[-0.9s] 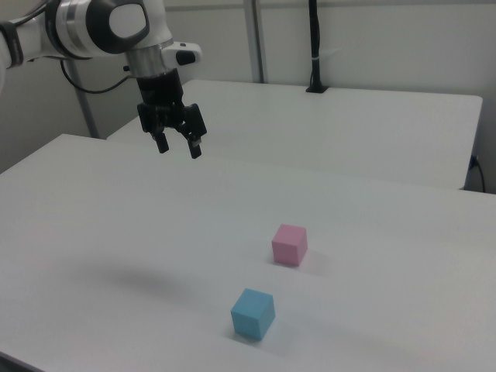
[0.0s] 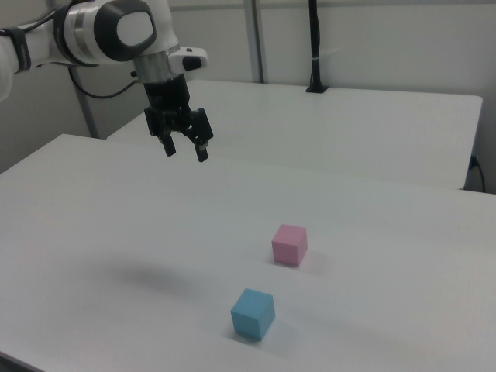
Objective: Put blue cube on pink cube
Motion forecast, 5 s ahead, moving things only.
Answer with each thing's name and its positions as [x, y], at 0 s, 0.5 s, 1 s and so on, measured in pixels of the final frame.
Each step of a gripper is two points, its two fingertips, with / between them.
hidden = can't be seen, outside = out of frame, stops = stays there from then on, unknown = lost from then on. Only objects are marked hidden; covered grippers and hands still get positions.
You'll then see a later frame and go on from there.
blue cube: [253, 314] [253, 314] [253, 314] [253, 314] [253, 314] [253, 314] [253, 314] [255, 315] [258, 317] [259, 302] [257, 269]
gripper: [204, 161]/[175, 156] [204, 161]/[175, 156] [205, 161]/[175, 156] [202, 169]/[172, 164] [218, 183]/[184, 177] [245, 221]/[209, 211] [266, 270]/[229, 260] [272, 306]/[233, 297] [278, 322]/[241, 314] [273, 322]/[249, 317] [272, 278]/[248, 272]

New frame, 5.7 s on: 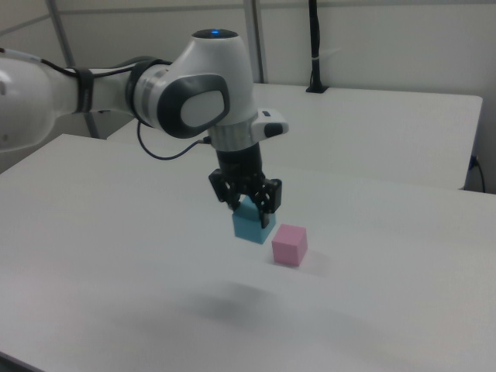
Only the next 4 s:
blue cube: [254, 219] [287, 205] [286, 213] [286, 219] [286, 220] stops
gripper: [266, 227]/[243, 221] [299, 211]/[277, 208] [297, 219]/[276, 217] [298, 225]/[275, 223] [306, 222]/[271, 219] [297, 182]/[263, 175] [259, 171]/[220, 163] [221, 185]/[182, 178] [171, 162]/[137, 153]

